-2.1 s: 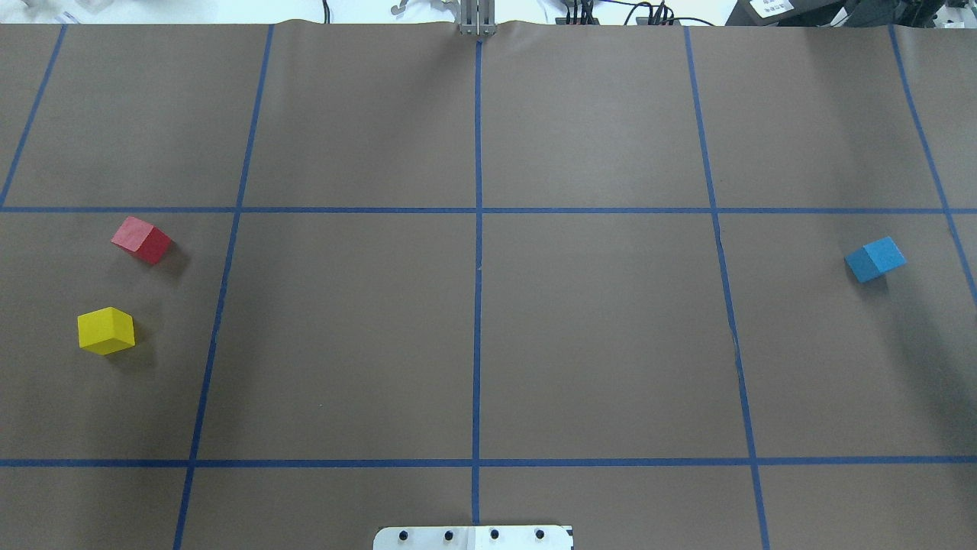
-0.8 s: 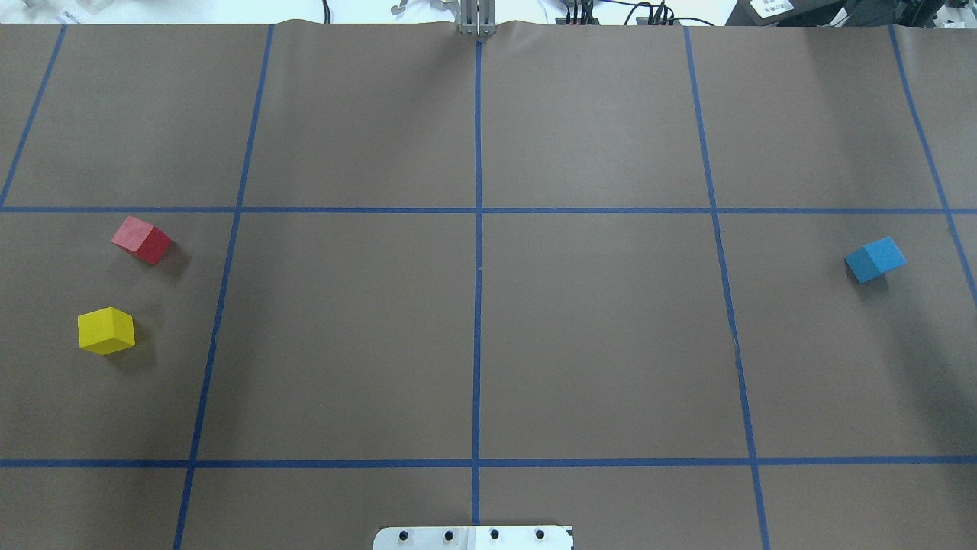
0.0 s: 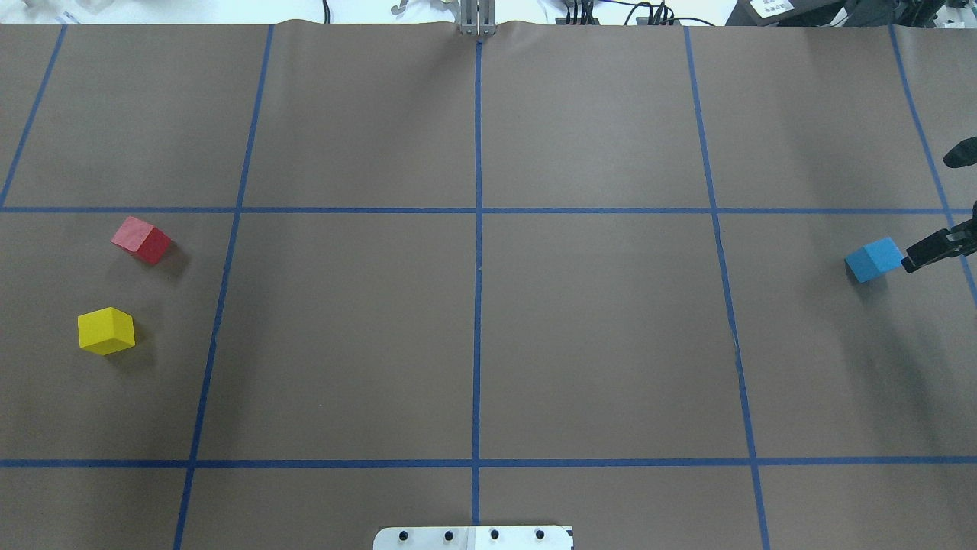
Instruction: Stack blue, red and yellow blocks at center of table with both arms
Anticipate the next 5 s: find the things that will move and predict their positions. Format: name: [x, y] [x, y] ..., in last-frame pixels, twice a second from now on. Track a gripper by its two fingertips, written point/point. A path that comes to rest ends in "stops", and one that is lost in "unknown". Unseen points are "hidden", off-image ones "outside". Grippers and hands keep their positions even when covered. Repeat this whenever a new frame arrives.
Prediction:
blue block: [875, 260] [875, 260] [875, 260] [875, 260] [869, 257] [830, 243] [722, 213] [580, 225] [493, 250] [482, 256] [479, 255]
robot's right gripper: [910, 266]/[963, 250] [879, 267]/[923, 248] [868, 265]/[911, 245] [866, 271]/[909, 253] [857, 272]/[884, 261] [829, 251]/[854, 241] [716, 214]/[746, 212] [559, 227]/[591, 229] [477, 253]/[510, 256] [465, 262]/[497, 265] [465, 261]/[497, 263]

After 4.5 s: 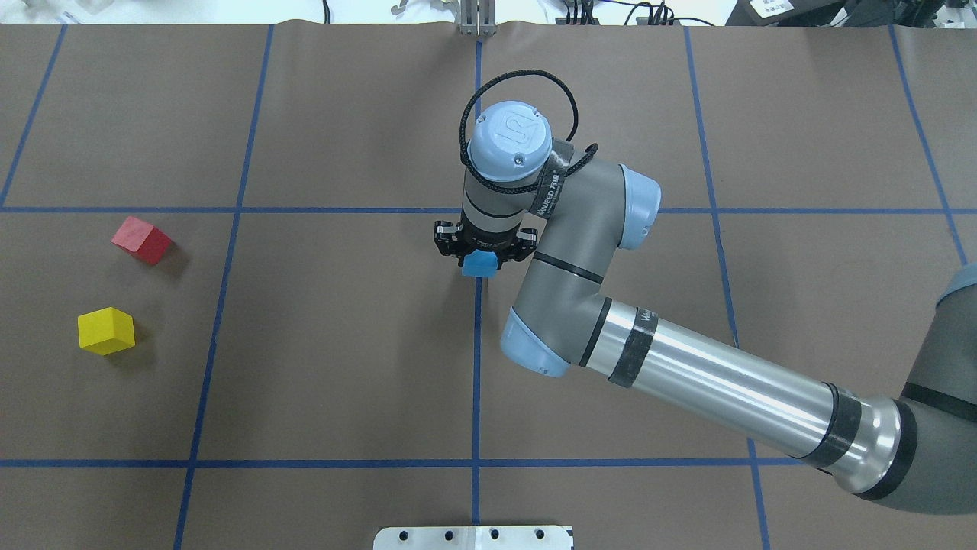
robot's left gripper: outside outside outside outside outside outside outside outside outside outside outside/[11, 238]
robot's right gripper: [464, 262]/[496, 264] [465, 261]/[497, 263] [463, 260]/[495, 261] [465, 261]/[497, 262] [466, 262]/[497, 262] [466, 263]/[498, 263] [466, 264]/[497, 264] [462, 263]/[494, 263] [453, 260]/[501, 260] [459, 246]/[515, 247] [534, 242]/[592, 246]

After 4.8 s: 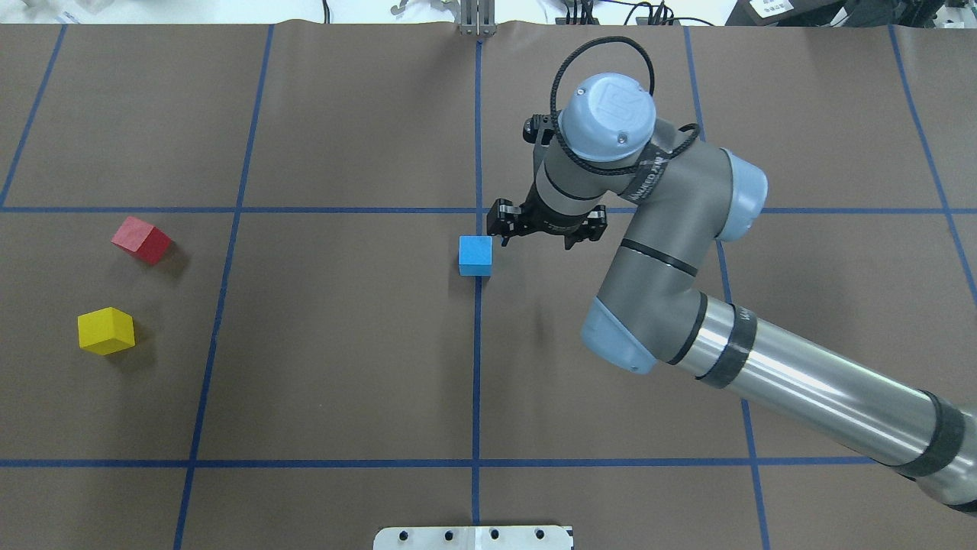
red block: [142, 240] [142, 240] [142, 240] [142, 240] [142, 240] [142, 240] [142, 241] [142, 243] [142, 244] [157, 229] [275, 225]
robot's left gripper: outside [30, 230]/[89, 243] [94, 236]/[143, 251] [116, 245]/[159, 260] [111, 240]/[153, 258] [110, 237]/[152, 255] [116, 234]/[158, 252] [122, 230]/[162, 247] [130, 235]/[157, 246] [153, 219]/[182, 227] [286, 209]/[318, 210]
robot's right gripper: [503, 242]/[561, 245] [592, 245]/[650, 252] [631, 255]/[690, 263] [635, 258]/[694, 266] [636, 258]/[695, 266] [636, 259]/[694, 266] [635, 260]/[694, 267] [635, 260]/[694, 268] [635, 259]/[694, 267] [636, 257]/[695, 265] [687, 244]/[746, 248]

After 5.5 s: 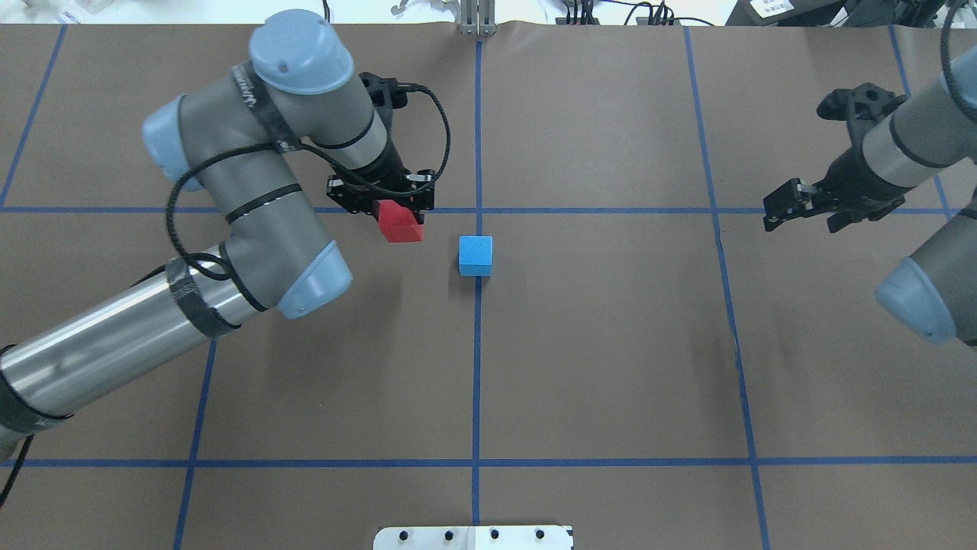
red block: [400, 222] [456, 230] [466, 241] [470, 241] stops
robot's left gripper: [404, 220]/[437, 219] [445, 228]/[478, 228] [452, 240]/[485, 241] [456, 239]/[490, 241] [458, 241]/[491, 242] [459, 241]/[492, 242] [459, 241]/[492, 242] [459, 243]/[492, 244] [459, 244]/[494, 245] [449, 240]/[507, 242] [401, 241]/[463, 246]
robot's right gripper: [784, 226]/[844, 226] [819, 227]/[878, 225] stops

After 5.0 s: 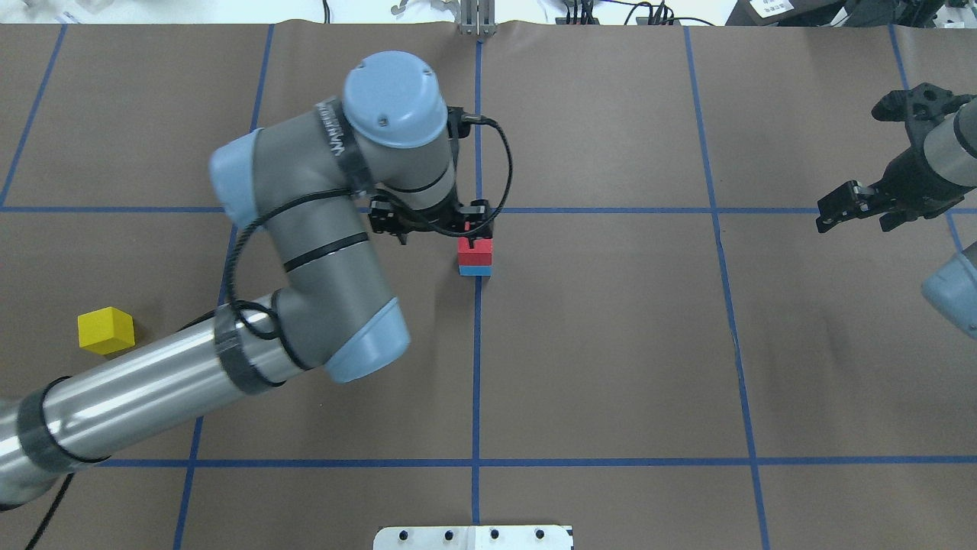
yellow block: [105, 330] [105, 330] [105, 330] [105, 330] [105, 330] [105, 330] [114, 330] [193, 296] [368, 224] [450, 195] [467, 198]
robot's left gripper: [414, 238]/[475, 242] [220, 279]/[282, 292] [74, 324]/[135, 323] [68, 333]/[127, 325] [83, 327]/[141, 317] [84, 329]/[138, 319] [96, 333]/[130, 326] [179, 291]/[214, 283] [357, 220]/[395, 216] [434, 196]/[469, 195] [451, 200]/[486, 200]

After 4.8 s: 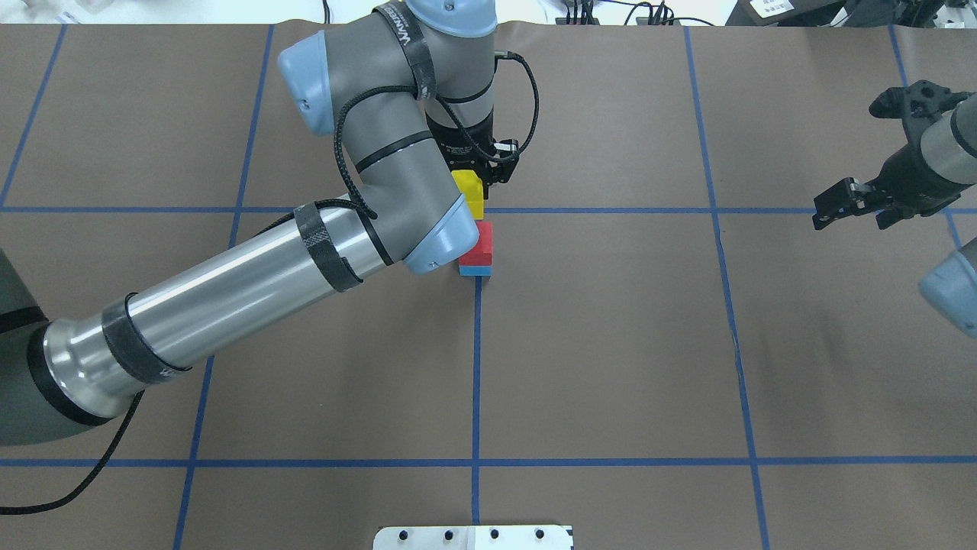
yellow block: [466, 194] [469, 204] [472, 215] [473, 222] stops
robot's left gripper: [448, 196]/[483, 195] [453, 206]/[488, 206] [455, 216]/[490, 216] [454, 222]/[488, 222] [456, 225]/[491, 224] [461, 228]/[496, 227] [460, 229]/[495, 227] [459, 227]/[494, 226] [459, 227]/[493, 225] [459, 226]/[494, 225] [448, 222]/[504, 221]

